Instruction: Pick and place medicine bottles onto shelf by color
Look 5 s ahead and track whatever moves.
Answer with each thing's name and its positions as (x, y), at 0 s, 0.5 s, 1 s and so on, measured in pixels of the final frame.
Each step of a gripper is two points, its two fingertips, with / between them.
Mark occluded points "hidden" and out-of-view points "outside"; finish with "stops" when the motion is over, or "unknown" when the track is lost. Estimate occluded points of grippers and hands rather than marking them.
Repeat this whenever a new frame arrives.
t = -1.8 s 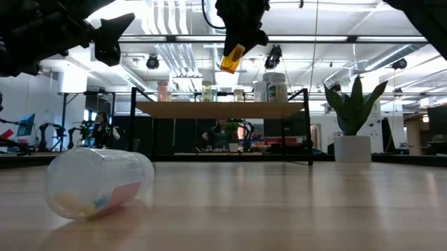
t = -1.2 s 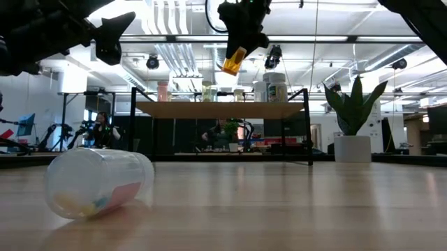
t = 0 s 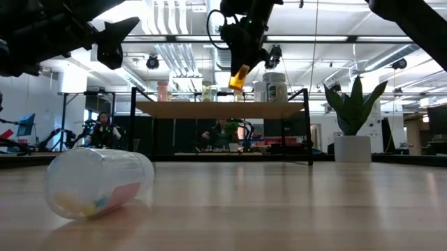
orange pill bottle: (239, 77) (237, 77) (235, 77) (234, 79) (233, 84) (232, 88) stops
robot's left gripper: (137, 17)/outside (137, 17)/outside (137, 18)/(126, 1) (139, 20)/(127, 3) (139, 22)/(128, 5) (140, 24)/(129, 7) (142, 26)/(131, 9) (142, 26)/(131, 9) (154, 37)/(148, 22) (131, 63)/(125, 50) (85, 100)/(86, 98)
robot's right gripper: (234, 76)/(240, 79) (232, 74)/(238, 77) (230, 73)/(236, 77) (229, 76)/(236, 79) (229, 76)/(236, 79) (228, 87)/(234, 89) (227, 88)/(235, 90) (229, 84)/(237, 87) (239, 60)/(248, 65) (251, 14)/(257, 20) outside/(267, 0)

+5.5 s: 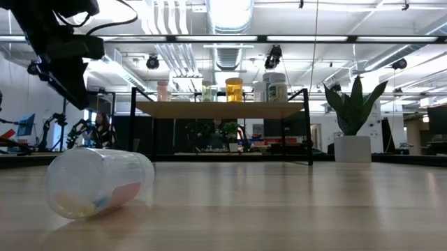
robot's left gripper: (82, 108)/(86, 105) (85, 108)/(80, 114) (93, 117)/(87, 122) (83, 118)/(86, 120) (97, 133)/(103, 135) (85, 149)/(87, 152) (85, 153)/(86, 157) (88, 158)/(88, 161) (84, 160)/(84, 163) (89, 160)/(90, 161) (87, 162)/(91, 163)

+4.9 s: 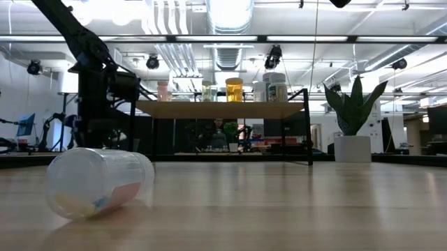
pink pill bottle: hidden hidden (65, 154) (81, 124) (98, 73) (114, 22) hidden hidden hidden hidden hidden
robot's left gripper: (89, 161)/(92, 162) (80, 162)/(83, 162) (62, 159)/(65, 161) (74, 132)/(78, 132) (72, 109)/(74, 105) (113, 36)/(109, 25) outside outside outside outside outside

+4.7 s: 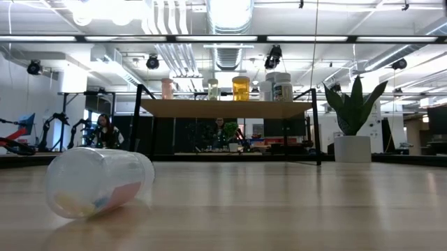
pink pill bottle: hidden hidden hidden hidden hidden hidden hidden hidden (180, 151) (187, 162) (192, 169)

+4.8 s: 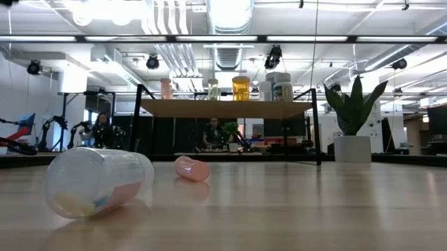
pink pill bottle: (192, 169) (192, 169) (192, 169) (192, 169) (193, 169) (194, 169) (195, 169) (195, 169) (194, 165) (183, 132) (174, 49)
robot's right gripper: outside (218, 21)/(230, 35) (193, 85)/(214, 98) (179, 146)/(204, 154) (186, 174)/(206, 175) (199, 178)/(208, 175) (191, 165)/(197, 164) (208, 175)/(213, 173) (208, 174)/(212, 173) (199, 142)/(204, 142) (186, 80)/(190, 85)

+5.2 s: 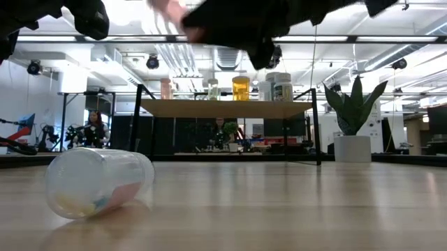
pink pill bottle: (176, 15) (196, 4) (196, 5) (196, 5) (194, 7) (193, 8) (193, 8) (193, 8) (193, 8) (182, 7) (180, 25)
robot's left gripper: outside outside outside (167, 8)/outside (170, 7)/outside (197, 11)/outside (192, 11)/outside (190, 7)/outside (190, 6)/outside outside (178, 21)/(176, 16)
robot's right gripper: (182, 33)/(185, 43) (195, 9)/(197, 22) (195, 11)/(197, 23) (195, 12)/(197, 24) (194, 15)/(196, 26) (194, 16)/(196, 27) (194, 16)/(196, 27) (194, 16)/(196, 27) (194, 15)/(196, 27) (198, 10)/(202, 32) (218, 4)/(221, 25)

